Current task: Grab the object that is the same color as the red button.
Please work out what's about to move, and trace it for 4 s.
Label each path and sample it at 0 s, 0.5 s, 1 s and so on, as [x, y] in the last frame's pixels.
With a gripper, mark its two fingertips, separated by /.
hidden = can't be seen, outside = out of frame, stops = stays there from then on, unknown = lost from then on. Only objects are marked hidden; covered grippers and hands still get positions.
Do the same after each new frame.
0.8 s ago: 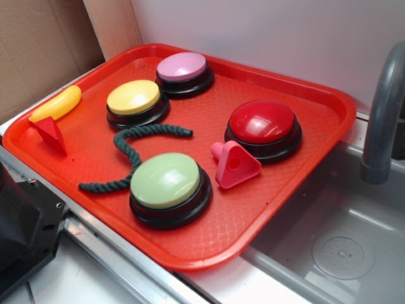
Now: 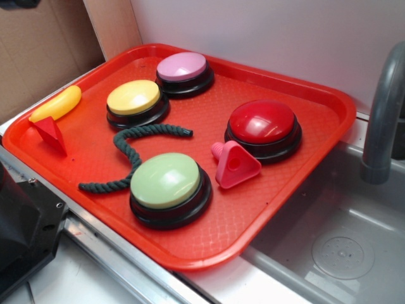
red triangular block: [51, 134] [51, 134] [51, 134] [51, 134] [54, 130] [55, 131] [56, 120] [60, 92] [62, 75]
robot's right gripper: outside/[30, 6] outside/[45, 36] [9, 89]/[54, 72] [31, 117]/[75, 102] [41, 135]/[84, 121] [39, 141]/[81, 126] [51, 136]/[73, 129] [55, 112]/[76, 107] [75, 69]/[95, 65]

